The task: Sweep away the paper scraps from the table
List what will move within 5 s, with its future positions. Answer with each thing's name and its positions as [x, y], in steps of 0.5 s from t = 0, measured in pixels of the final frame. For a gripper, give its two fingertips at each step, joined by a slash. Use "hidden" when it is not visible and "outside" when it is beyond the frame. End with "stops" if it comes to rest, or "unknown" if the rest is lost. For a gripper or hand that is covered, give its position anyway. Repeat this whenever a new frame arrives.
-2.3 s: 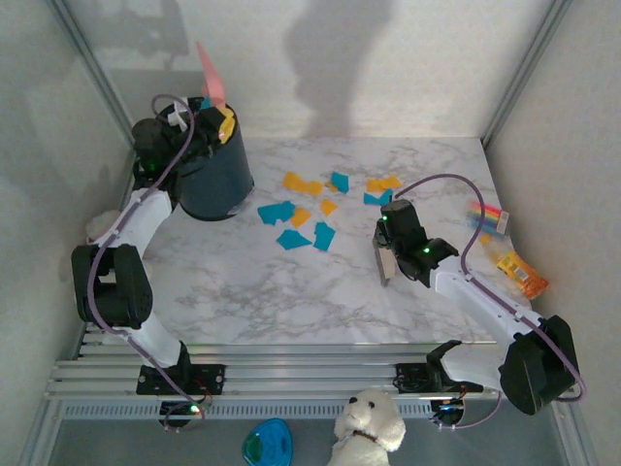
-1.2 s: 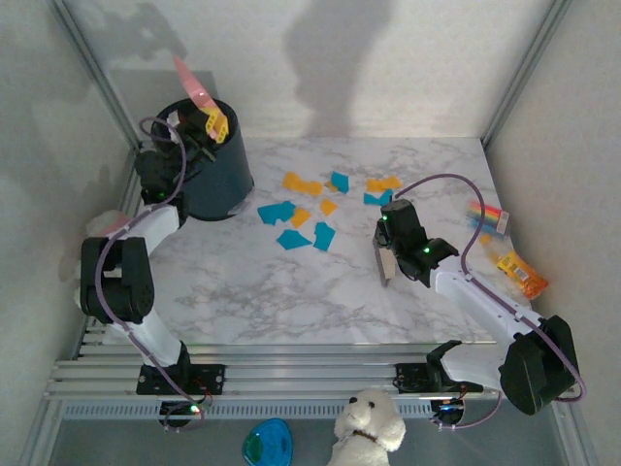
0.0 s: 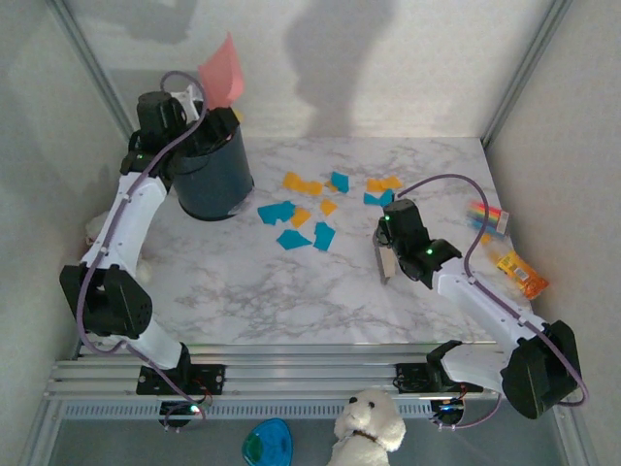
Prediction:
pink dustpan: [221, 81] [234, 115] [242, 135] [243, 140] [243, 141] [243, 142] [250, 145] [278, 166] [304, 197] [316, 232] [326, 268]
beige hand brush: [385, 254] [375, 246] [350, 233] [320, 219] [293, 208] [293, 213] [310, 225] [340, 235] [365, 242] [383, 250] [400, 258]
large blue paper scrap: [277, 212] [277, 212] [277, 212] [277, 212] [276, 212] [277, 214] [291, 221] [321, 231] [349, 238] [354, 239] [357, 239]
blue paper scrap: [293, 240] [293, 240] [293, 240] [293, 240] [293, 240] [294, 241] [308, 251] [339, 261] [365, 271] stops
blue paper scrap: [324, 236] [324, 236] [324, 236] [324, 236] [324, 236] [324, 236] [326, 238] [355, 247] [381, 256] stops
orange paper scrap: [300, 217] [300, 217] [300, 217] [300, 217] [300, 217] [300, 217] hidden hidden hidden hidden [376, 237]
robot's left gripper: [236, 122]/[240, 118] [235, 153]/[242, 153] [239, 182]/[248, 184] [236, 180]/[244, 182] [236, 181]/[244, 183] [236, 181]/[244, 183] [240, 184]/[248, 185] [258, 199]/[266, 202] [276, 225]/[282, 230] [289, 256]/[294, 263] [292, 282]/[296, 289]
robot's right gripper: [387, 222]/[395, 223] [381, 217]/[389, 218] [363, 208]/[371, 209] [332, 187]/[338, 189] [311, 176]/[316, 179] [311, 183]/[316, 186] [327, 194]/[333, 196] [350, 201]/[357, 203] [371, 207]/[378, 208] [381, 204]/[389, 205] [406, 221]/[414, 222]

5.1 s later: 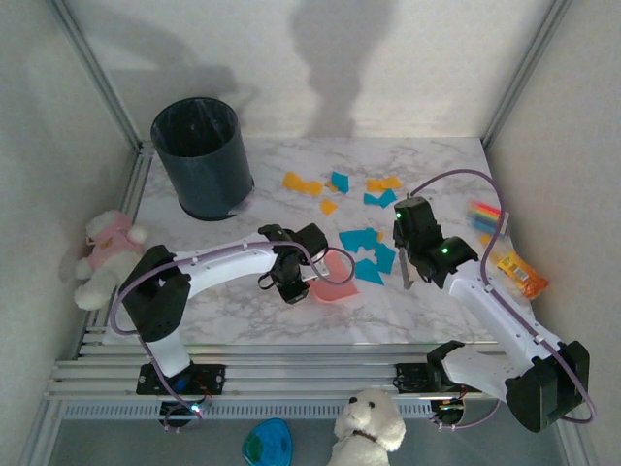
beige hand brush: [405, 260] [409, 265] [406, 264] [397, 265] [390, 266] [393, 265] [395, 265] [388, 264] [381, 264] [376, 264] [370, 268]
blue paper scrap: [367, 272] [367, 272] [367, 272] [366, 273] [364, 274] [358, 272] [352, 271] [349, 275] [345, 278] [342, 280] [339, 280]
blue paper scrap: [384, 258] [384, 258] [384, 258] [380, 260] [376, 261] [371, 264] [367, 266] [359, 267] [352, 268] [347, 269] [344, 268]
orange paper scrap: [376, 237] [376, 237] [376, 237] [374, 238] [372, 239] [370, 240] [368, 242] stops
robot's right gripper: [409, 223]/[418, 224] [409, 229]/[418, 229] [404, 228]/[412, 228] [394, 229]/[403, 228] [382, 234]/[390, 233] [389, 229]/[398, 228] [389, 232]/[397, 231] [373, 237]/[381, 235] [366, 241]/[374, 238] [373, 236]/[381, 234] [364, 240]/[372, 237]

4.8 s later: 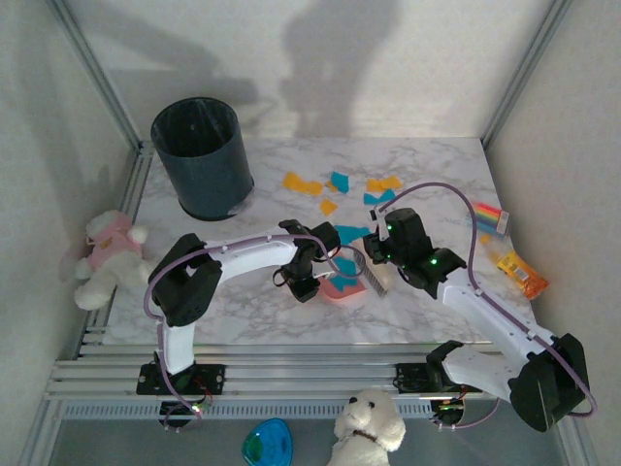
pink dustpan: [336, 276] [334, 273] [327, 267] [322, 259] [323, 255] stops
beige hand brush: [373, 265] [373, 265] [386, 254] [395, 243] [385, 236] [373, 235] [366, 240] [362, 241] [363, 233] [360, 229] [352, 232]
large blue paper scrap: [351, 235] [351, 235] [352, 235] [352, 235] [351, 235] [348, 235] [340, 235] [334, 236] stops
blue paper scrap: [342, 280] [335, 279] [328, 274] [322, 265] stops
blue paper scrap: [345, 268] [340, 267] [331, 262] [325, 254] stops
orange paper scrap: [364, 244] [364, 244] [364, 244] [364, 244] [363, 244] [360, 244] [351, 250] [343, 258] stops
robot's left gripper: [300, 290]/[304, 296] [299, 288]/[304, 294] [292, 284]/[296, 290] [287, 276]/[292, 282] [289, 275]/[294, 280] stops
robot's right gripper: [368, 238]/[376, 236] [364, 239]/[372, 237] [387, 225]/[396, 224] [395, 208]/[404, 209] [381, 202]/[389, 202] [363, 203]/[371, 201] [351, 211]/[358, 208] [350, 217]/[357, 213] [360, 208]/[368, 205] [348, 197]/[356, 194] [337, 204]/[344, 200]

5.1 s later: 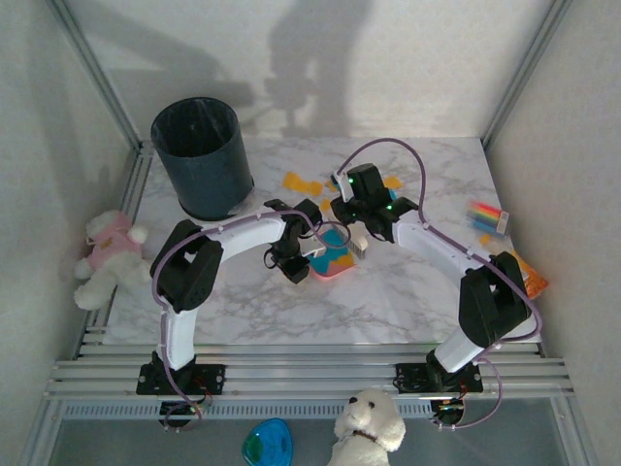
pink dustpan: [327, 255] [327, 255] [327, 255] [327, 255] [327, 255] [327, 255] [327, 255] [326, 253] [324, 246] [320, 226] [314, 196]
beige hand brush: [350, 233] [355, 234] [359, 235] [357, 238] [353, 241] [350, 243] [351, 245] [359, 244] [372, 245] [379, 247] [382, 248]
large blue paper scrap: [331, 240] [330, 242] [329, 245] [329, 246] [328, 246] [328, 246] [327, 246] [326, 244] [325, 236] [320, 214] [314, 183]
blue paper scrap: [323, 261] [323, 262] [323, 262] [323, 262] [323, 262] [323, 263] [322, 263] [321, 261] [319, 254] [315, 233] [310, 202]
blue paper scrap: [328, 252] [328, 253] [328, 253] [328, 253] [328, 253] [328, 253] [327, 253] [326, 251] [323, 244] [319, 223] [313, 193]
orange paper scrap: [342, 260] [342, 261] [342, 262] [342, 262] [341, 262] [339, 263] [338, 263] [338, 260] [338, 252] [335, 227] [331, 191]
robot's left gripper: [292, 274]/[297, 279] [292, 274]/[297, 279] [292, 274]/[297, 279] [292, 274]/[297, 279] [292, 274]/[297, 279] [292, 274]/[297, 279] [292, 274]/[297, 279] [292, 274]/[297, 279] [292, 269]/[297, 274] [289, 246]/[295, 250] [290, 225]/[297, 228]
robot's right gripper: [337, 205]/[344, 201] [336, 207]/[343, 204] [349, 206]/[357, 203] [350, 207]/[357, 205] [347, 213]/[355, 211] [343, 217]/[351, 215] [346, 215]/[353, 213] [354, 215]/[361, 213] [372, 212]/[380, 212] [377, 214]/[385, 213] [379, 215]/[387, 214]

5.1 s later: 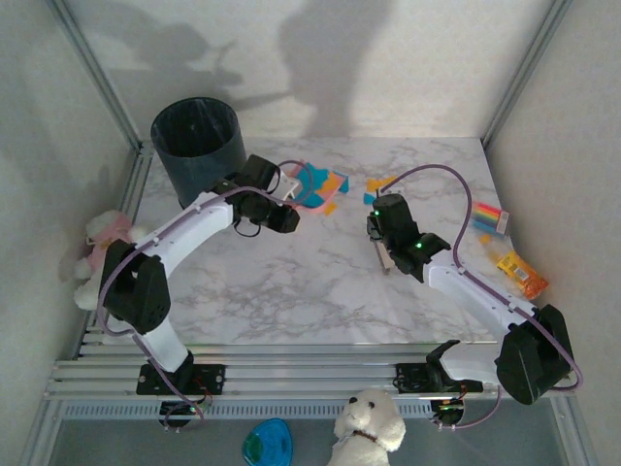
pink dustpan: [313, 190] [291, 151] [262, 117] [238, 96] [223, 89] [220, 90] [214, 93] [208, 95] [202, 96] [202, 97] [214, 89]
large blue paper scrap: [312, 177] [288, 136] [259, 103] [232, 85] [212, 82] [209, 85] [203, 93] hidden hidden hidden hidden
blue paper scrap: [310, 196] [286, 158] [258, 125] [233, 105] [215, 98] [211, 98] [204, 104] hidden hidden hidden hidden
blue paper scrap: [311, 186] [287, 147] [259, 114] [232, 95] [214, 89] [210, 91] [203, 98] hidden hidden hidden hidden
orange paper scrap: [330, 183] [305, 139] [274, 102] [244, 78] [220, 67] [214, 71] hidden hidden hidden hidden hidden
robot's left gripper: [289, 220]/[296, 223] [279, 186]/[285, 188] [256, 155]/[262, 155] [241, 138]/[245, 135] [232, 131]/[235, 127] [231, 130]/[233, 124] [229, 128]/[229, 122] [228, 130]/[226, 123] [225, 125]/[221, 118] [223, 122]/[218, 116] [229, 117]/[230, 111]

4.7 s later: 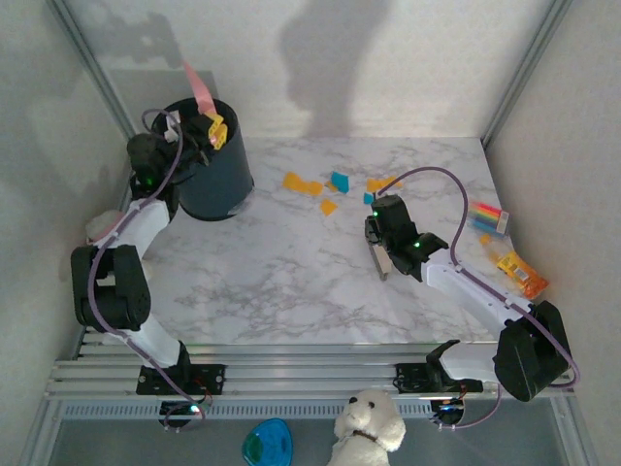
pink dustpan: [204, 98] [221, 83] [271, 116] [277, 151] [277, 162] [276, 161] [276, 160] [276, 161] [278, 163] [280, 166] [282, 168]
beige hand brush: [379, 253] [377, 251] [376, 242] [363, 229] [343, 210] [317, 185] [305, 174] [314, 191] [340, 211] [344, 208] [348, 205]
long orange paper scrap: [302, 183] [302, 183] [302, 183] [302, 183] [302, 183] [302, 183] [302, 183] [304, 187] [325, 204] [333, 211] [341, 218]
small orange paper scrap: [328, 207] [328, 207] [328, 207] [328, 207] [328, 207] [328, 207] [328, 207] [328, 207] hidden hidden [356, 226]
robot's left gripper: [225, 126]/[222, 119] [238, 123]/[241, 118] [266, 158]/[273, 157] [265, 193]/[272, 195] [259, 196]/[266, 198] [257, 195]/[265, 197] [257, 195]/[265, 197] [257, 195]/[265, 198] [261, 198]/[268, 200] stops
robot's right gripper: [375, 220]/[383, 219] [375, 218]/[383, 218] [379, 212]/[387, 213] [375, 203]/[382, 204] [356, 175]/[362, 177] [333, 154]/[338, 157] [324, 147]/[329, 151] [336, 164]/[341, 168] [358, 182]/[364, 186] [370, 192]/[376, 195] [365, 177]/[371, 180]

